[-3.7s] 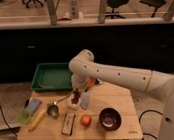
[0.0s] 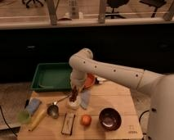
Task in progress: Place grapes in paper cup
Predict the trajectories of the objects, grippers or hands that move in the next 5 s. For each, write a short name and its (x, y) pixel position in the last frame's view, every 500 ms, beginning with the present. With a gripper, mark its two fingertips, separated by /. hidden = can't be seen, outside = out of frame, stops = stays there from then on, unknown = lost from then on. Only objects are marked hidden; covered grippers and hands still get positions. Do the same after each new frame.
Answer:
bunch of red grapes: (74, 94) (74, 94) (73, 95) (72, 96) (72, 98) (72, 100) (72, 101) (78, 97) (85, 92) stops
white paper cup: (74, 102) (74, 102) (74, 102) (74, 102) (74, 102) (74, 102) (74, 102) (77, 100) (81, 97) stops
robot's right gripper: (77, 92)/(75, 91) (77, 92)/(75, 91) (76, 92)/(75, 91) (75, 93)/(73, 93) (73, 96)/(72, 96) (77, 99)/(68, 95) (82, 101)/(64, 93) (82, 101)/(64, 93) (82, 101)/(64, 93) stops

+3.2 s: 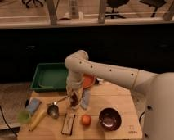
bunch of red grapes: (74, 100) (81, 95) (85, 92) stops
white paper cup: (74, 102) (78, 99) (81, 97) stops

